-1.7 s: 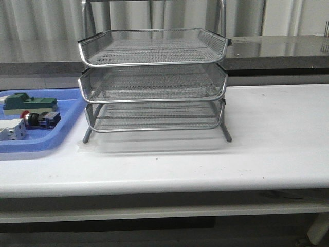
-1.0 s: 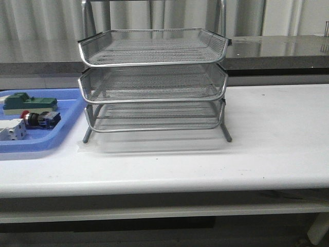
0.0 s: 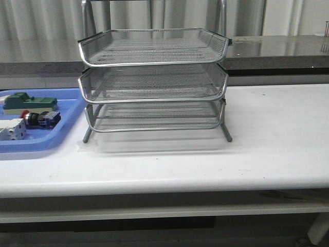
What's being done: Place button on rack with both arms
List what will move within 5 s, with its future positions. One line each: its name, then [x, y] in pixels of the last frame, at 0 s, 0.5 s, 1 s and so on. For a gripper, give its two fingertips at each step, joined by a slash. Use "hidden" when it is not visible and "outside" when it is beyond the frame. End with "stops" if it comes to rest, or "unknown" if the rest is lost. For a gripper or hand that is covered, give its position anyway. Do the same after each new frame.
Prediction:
middle silver mesh tray: [153, 84] [153, 84] [153, 84] [153, 84] [153, 84] [153, 84] [153, 84] [153, 84] [152, 83] [151, 86] [153, 95]
robot's right gripper: outside outside outside [299, 69]/[323, 86] [233, 67]/[253, 81] [212, 89]/[230, 101] [207, 90]/[224, 102] [210, 92]/[220, 99] [211, 93]/[218, 98] [212, 96]/[219, 101] [233, 115]/[241, 121]

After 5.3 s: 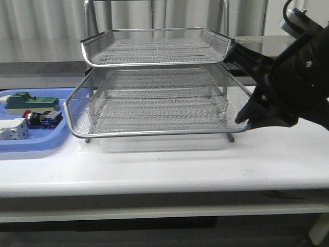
middle silver mesh tray: [157, 102] [160, 112] [158, 112] [155, 112] stops
robot's right gripper: [253, 130]/[261, 135] [270, 142]/[280, 147] [267, 136]/[301, 154] [290, 97]/[325, 114] outside outside outside stops

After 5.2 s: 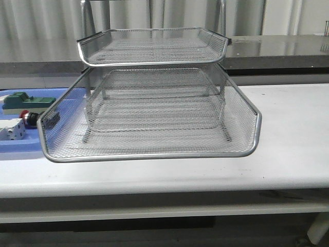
red-capped push button: [41, 119] [41, 119] [41, 119] [41, 119] [41, 119] [41, 119] [41, 119] [41, 119] [40, 119] [40, 119] [28, 89]
robot's left gripper: outside outside outside outside [14, 75]/[23, 92] [30, 96]/[35, 114] [39, 102]/[43, 120] [42, 115]/[47, 133] [44, 116]/[48, 132] [47, 121]/[49, 129] [34, 97]/[38, 102]

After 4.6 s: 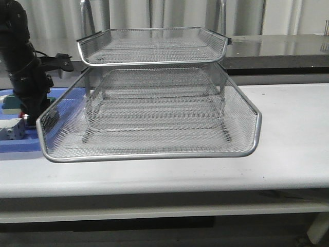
red-capped push button: [40, 118] [25, 82] [10, 32] hidden [100, 2] [138, 76] [148, 100] [151, 110] [152, 113] stops
robot's left gripper: [47, 120]/[48, 128] [32, 88]/[36, 93] [14, 32]/[21, 36] outside outside [161, 85]/[167, 90] [159, 100]/[165, 106] [156, 98]/[165, 107] [156, 95]/[167, 106] [159, 39]/[177, 43] outside

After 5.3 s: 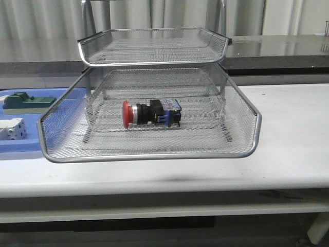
robot's right gripper: outside outside outside outside outside outside outside outside [287, 107]/[287, 107] [206, 172]/[206, 172] [168, 177]/[168, 177]

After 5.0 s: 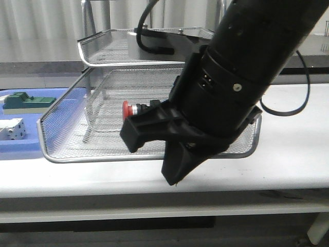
middle silver mesh tray: [152, 113] [152, 112] [153, 110] [153, 102] [153, 94] [153, 86] stops
red-capped push button: [152, 113] [152, 113] [153, 110] [153, 99] [154, 89] [156, 81] stops
robot's right gripper: [168, 177]/[168, 177] [169, 197]/[169, 197] [172, 197]/[172, 197] [165, 163]/[165, 163] [161, 147]/[161, 147] [178, 129]/[178, 129] [178, 125]/[178, 125] [186, 125]/[186, 125] [211, 77]/[211, 77] outside outside

